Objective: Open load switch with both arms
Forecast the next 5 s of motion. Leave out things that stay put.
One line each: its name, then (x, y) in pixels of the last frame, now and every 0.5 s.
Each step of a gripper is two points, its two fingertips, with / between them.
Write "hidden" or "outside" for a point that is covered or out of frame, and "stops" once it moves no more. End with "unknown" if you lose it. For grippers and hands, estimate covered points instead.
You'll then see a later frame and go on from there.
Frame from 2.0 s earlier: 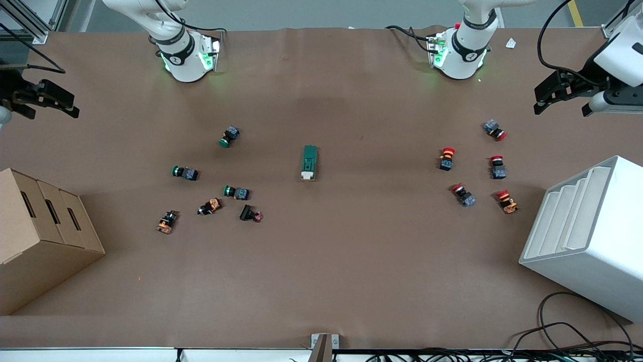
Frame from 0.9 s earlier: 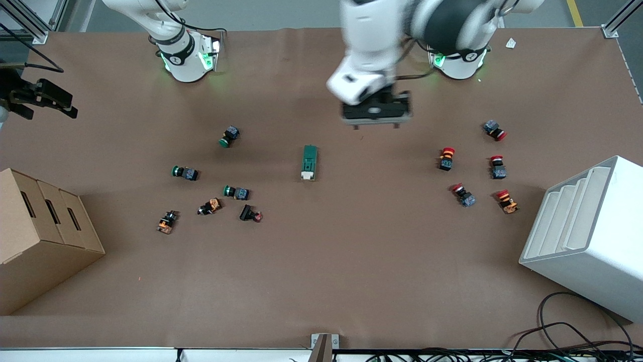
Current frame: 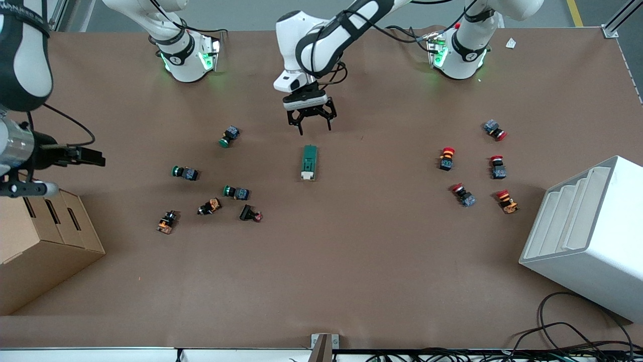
robot's left gripper: (303, 134)/(329, 130) (301, 133)/(325, 132) (297, 140)/(321, 142) (301, 148)/(324, 150) (300, 154)/(324, 156) stops
robot's right gripper: (69, 163)/(104, 162) (130, 165)/(161, 176) (214, 165)/(235, 187) (267, 164)/(280, 189) (291, 163)/(300, 189) (300, 159)/(307, 184) (302, 152)/(309, 177) (299, 148)/(307, 173) (296, 144)/(304, 169) (298, 138)/(306, 163) (300, 131)/(309, 156)

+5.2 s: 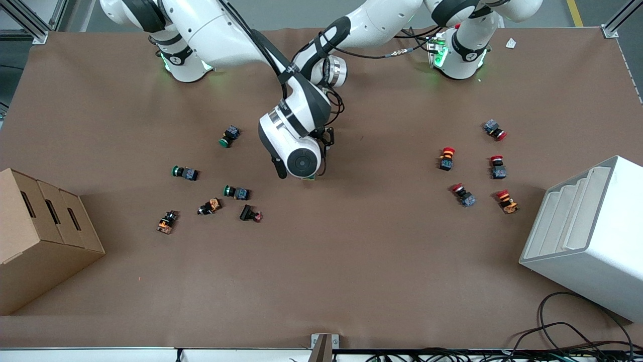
robot's left gripper: (300, 156)/(324, 157) (300, 156)/(324, 157) (297, 156)/(321, 157) (284, 150)/(309, 146) (301, 166)/(333, 163) (353, 194)/(391, 194) (440, 218)/(482, 217) (519, 191)/(564, 189) (554, 151)/(599, 149) (547, 123)/(592, 120) (543, 115)/(587, 114)
robot's right gripper: (301, 129)/(310, 153) (302, 126)/(311, 150) (271, 146)/(287, 169) (184, 177)/(212, 191) (81, 185)/(114, 185) (40, 172)/(76, 171) (40, 163)/(76, 162) (40, 149)/(78, 146) (39, 132)/(79, 132) (23, 117)/(65, 117) (33, 112)/(73, 111)

